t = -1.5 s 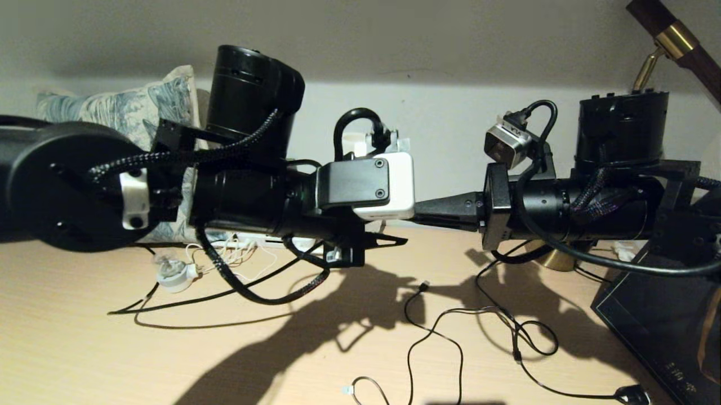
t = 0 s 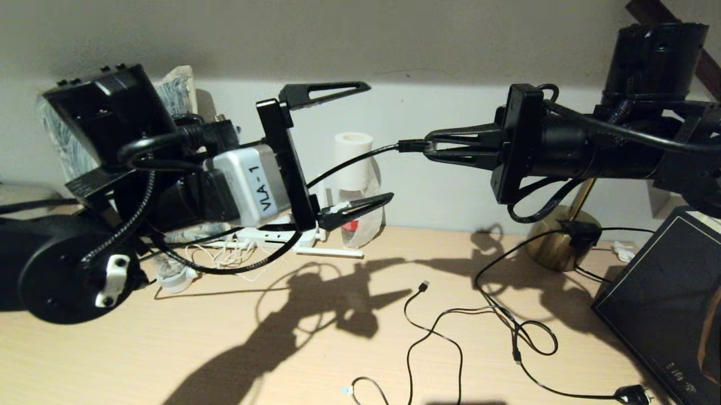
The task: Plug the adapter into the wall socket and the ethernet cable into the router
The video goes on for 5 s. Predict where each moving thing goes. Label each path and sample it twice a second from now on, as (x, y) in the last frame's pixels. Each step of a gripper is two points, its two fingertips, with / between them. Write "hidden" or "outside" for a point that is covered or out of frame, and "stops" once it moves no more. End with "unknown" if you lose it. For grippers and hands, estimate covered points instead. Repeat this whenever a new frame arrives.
black ethernet cable: (242, 230) (244, 226) (246, 222) (248, 219) (248, 219) (249, 219) (249, 220) (246, 225) (216, 248) (183, 275) (163, 304)
robot's left gripper: (388, 82)/(406, 187) (400, 71)/(419, 173) (414, 76)/(430, 176) (417, 69)/(434, 167) (418, 78)/(433, 172) (424, 110)/(431, 152) (428, 134)/(429, 138) (421, 149)/(422, 154) (371, 149)/(373, 152) (306, 189)/(308, 189) (287, 221)/(290, 221)
robot's right gripper: (437, 135)/(436, 141) (438, 135)/(437, 142) (438, 135)/(437, 141) (439, 132)/(439, 139) (439, 132)/(439, 139) (439, 132)/(438, 139) (437, 133)/(437, 140) (443, 111)/(439, 160) (497, 157)/(500, 194) (621, 251)/(622, 252) outside

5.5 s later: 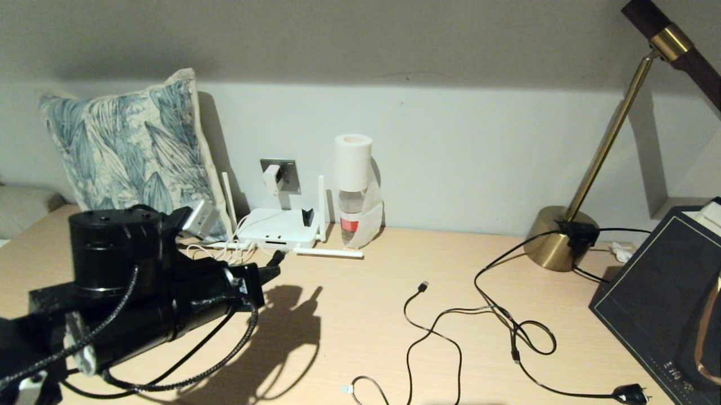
black ethernet cable: (163, 325) (156, 327) (152, 322) (152, 322) (153, 321) (152, 318) (151, 313) stops

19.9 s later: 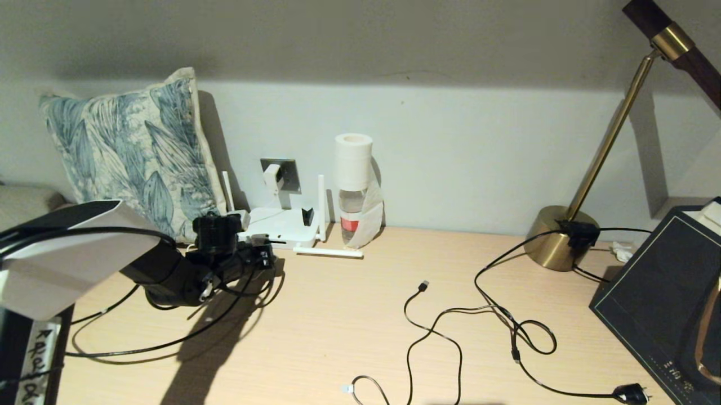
robot's left gripper: (275, 243)/(277, 243) (275, 242)/(277, 242) (276, 241)/(278, 241) (277, 240)/(278, 240) (277, 239)/(279, 239) (276, 240)/(278, 240) (271, 240)/(285, 240) (260, 249)/(290, 249) (246, 216)/(278, 216) (193, 173)/(195, 173) outside

